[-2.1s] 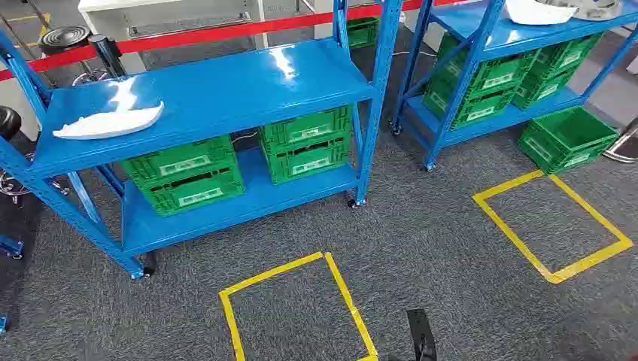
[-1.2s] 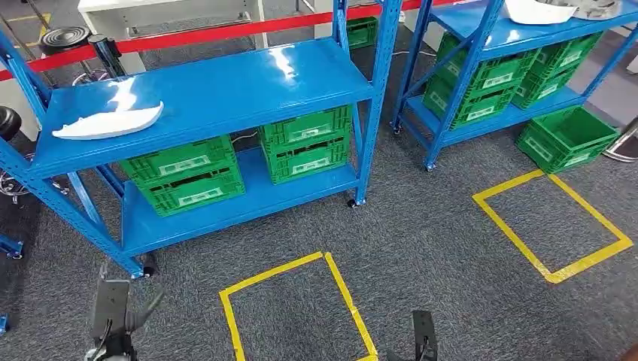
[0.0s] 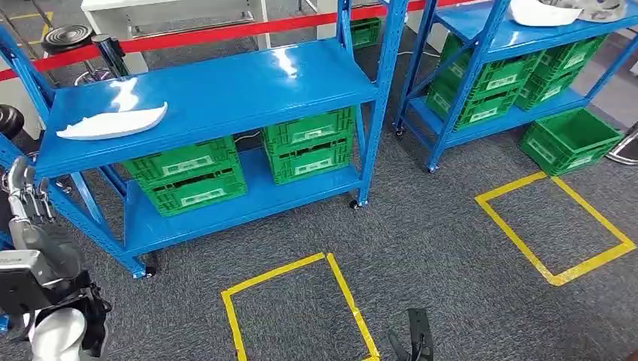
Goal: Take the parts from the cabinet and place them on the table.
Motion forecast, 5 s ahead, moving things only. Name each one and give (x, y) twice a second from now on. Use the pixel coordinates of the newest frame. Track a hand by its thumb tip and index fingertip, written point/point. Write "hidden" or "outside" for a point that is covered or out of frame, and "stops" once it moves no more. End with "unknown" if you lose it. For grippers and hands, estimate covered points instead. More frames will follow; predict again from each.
white curved plastic part: (115, 124) (91, 144) (60, 180) (20, 226) (19, 244) (0, 271) (11, 283) (20, 290) (44, 286) stops
left robot hand: (43, 229)/(22, 159) (43, 231)/(26, 159) (41, 231)/(27, 157) (37, 231)/(27, 151) (28, 237)/(21, 157) (33, 239)/(19, 160) (36, 243)/(24, 167) (55, 238)/(42, 167) (99, 227)/(75, 167) (151, 224)/(96, 168) (177, 234)/(136, 174)

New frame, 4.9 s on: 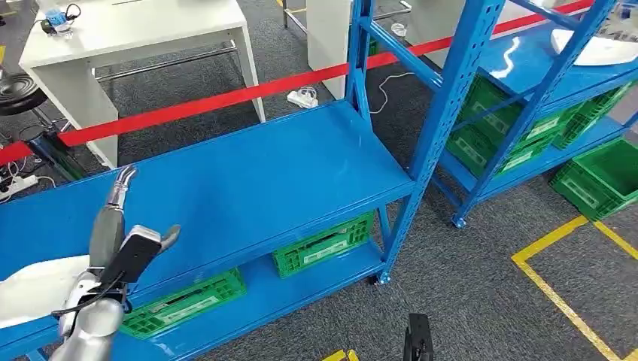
white curved plastic part: (46, 286) (48, 283) (42, 280) (40, 287) (37, 290) (35, 292) stops
left robot hand: (177, 228)/(134, 168) (177, 268)/(155, 213) (167, 279)/(141, 229) (158, 275)/(126, 226) (139, 267)/(101, 217) (149, 258)/(112, 210) (141, 266)/(105, 220) (122, 273)/(80, 230) (111, 280)/(74, 243) (101, 287)/(78, 262) (97, 288)/(78, 266)

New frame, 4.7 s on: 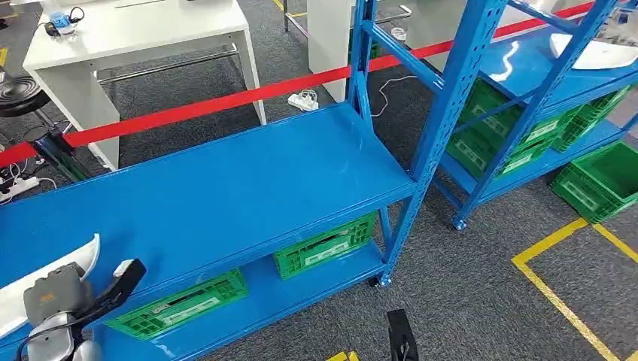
white curved plastic part: (32, 288) (31, 289) (31, 289) (45, 285) (52, 279) (59, 269) (75, 251) (73, 252) stops
left robot hand: (98, 288)/(79, 266) (97, 288)/(78, 266) (97, 288)/(78, 266) (137, 285)/(111, 243) (125, 325)/(59, 244) (113, 354)/(18, 253) (139, 346)/(46, 249) (143, 320)/(71, 232) (166, 275)/(109, 215) (166, 258)/(135, 206) (171, 259)/(151, 203)

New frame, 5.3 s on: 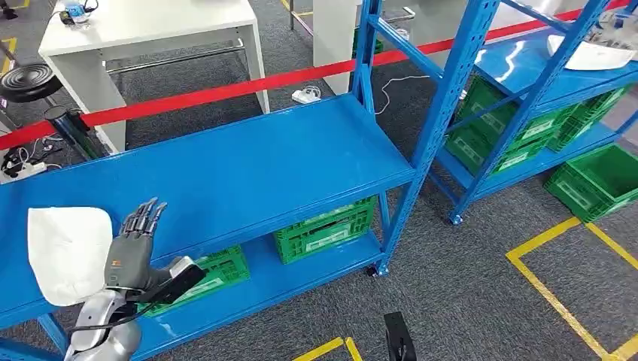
left robot hand: (179, 262)/(164, 204) (176, 272)/(163, 217) (170, 270)/(162, 214) (167, 270)/(162, 215) (171, 275)/(163, 219) (180, 278)/(156, 224) (163, 266)/(125, 232) (150, 277)/(113, 247) (157, 273)/(120, 241) (155, 270)/(117, 237) (144, 250)/(96, 220)

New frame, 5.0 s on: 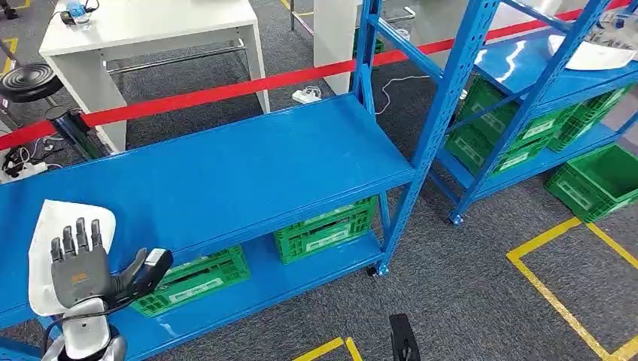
white curved plastic part: (71, 256) (71, 256) (71, 256) (70, 256) (60, 256) (54, 254) (54, 252) (55, 252) (60, 255) stops
left robot hand: (144, 250)/(96, 220) (136, 241)/(84, 210) (137, 246)/(89, 213) (121, 257)/(71, 225) (107, 268)/(57, 232) (104, 272)/(52, 232) (102, 270)/(50, 229) (96, 262)/(54, 215) (95, 249)/(66, 195) (95, 246)/(68, 191) (100, 250)/(80, 194)

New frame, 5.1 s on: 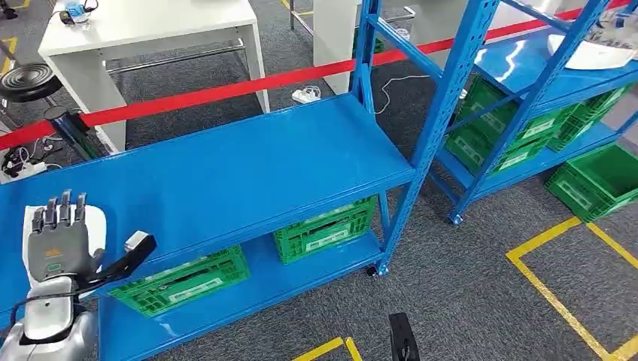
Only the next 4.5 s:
left robot hand: (101, 250)/(83, 194) (65, 260)/(45, 201) (36, 276)/(30, 213) (23, 279)/(17, 217) (33, 273)/(28, 211) (71, 264)/(69, 204) (121, 256)/(121, 198) (142, 252)/(139, 194) (145, 249)/(134, 191) (141, 249)/(127, 192)

